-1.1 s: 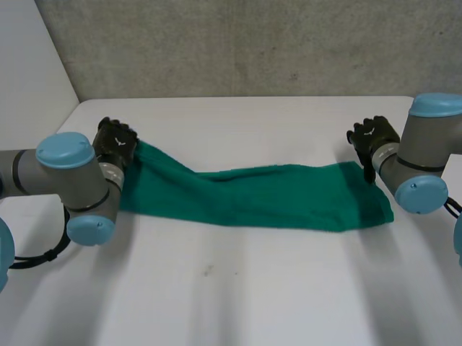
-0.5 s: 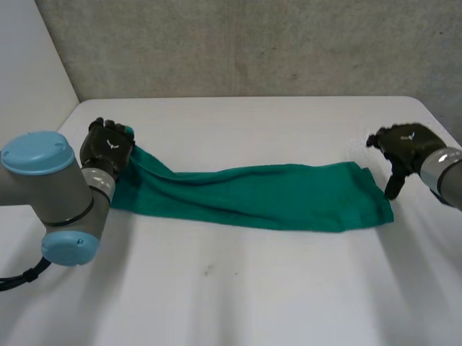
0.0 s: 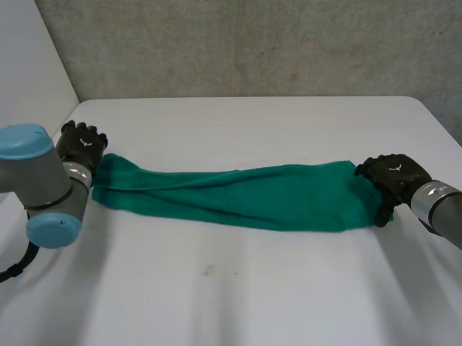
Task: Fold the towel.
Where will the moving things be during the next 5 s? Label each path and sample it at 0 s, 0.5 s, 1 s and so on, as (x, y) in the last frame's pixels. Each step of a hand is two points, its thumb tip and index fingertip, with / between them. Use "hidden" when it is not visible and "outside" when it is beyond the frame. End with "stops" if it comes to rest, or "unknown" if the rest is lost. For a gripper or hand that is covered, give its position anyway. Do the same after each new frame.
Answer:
green towel: (248, 195) (256, 195) (268, 195) (265, 193) (264, 189) (265, 189) (267, 193) (258, 208) (268, 213) (318, 223) (276, 222)
left black-gloved robot hand: (96, 167)/(105, 139) (96, 186)/(109, 134) (127, 179)/(140, 141) (140, 166)/(149, 138) (138, 181)/(150, 138) (130, 196)/(141, 163) (132, 208)/(141, 189) (131, 245)/(143, 221) (115, 240)/(130, 210) (101, 239)/(126, 185) (115, 210)/(128, 158)
right black-gloved robot hand: (380, 223)/(357, 172) (390, 205)/(378, 182) (414, 198)/(401, 175) (414, 201)/(399, 177) (413, 202)/(398, 178) (412, 203)/(397, 179) (412, 204)/(398, 180) (412, 207)/(399, 184) (419, 203)/(405, 180) outside (253, 166)/(232, 156)

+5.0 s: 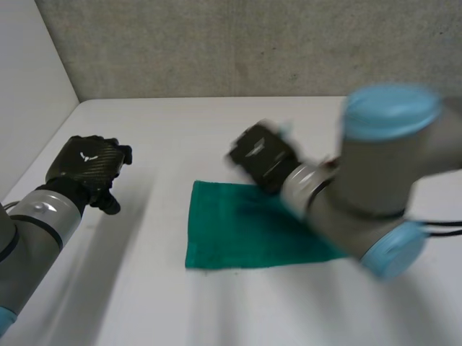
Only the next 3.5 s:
green towel: (276, 222) (272, 225) (268, 227) (264, 230) (248, 230) (232, 230) (229, 231) (219, 233)
left black-gloved robot hand: (115, 210)/(128, 158) (143, 220)/(158, 169) (172, 230)/(188, 181) (201, 241)/(217, 192) (175, 234)/(191, 180) (150, 227)/(164, 167) (184, 191)/(193, 128) (182, 253)/(183, 201)
right black-gloved robot hand: (253, 166)/(232, 156) (287, 198)/(266, 172) (322, 229)/(301, 187) (357, 261)/(335, 203) (278, 253)/(258, 214) (199, 245)/(180, 225) (263, 222)/(238, 158) (261, 257)/(242, 204)

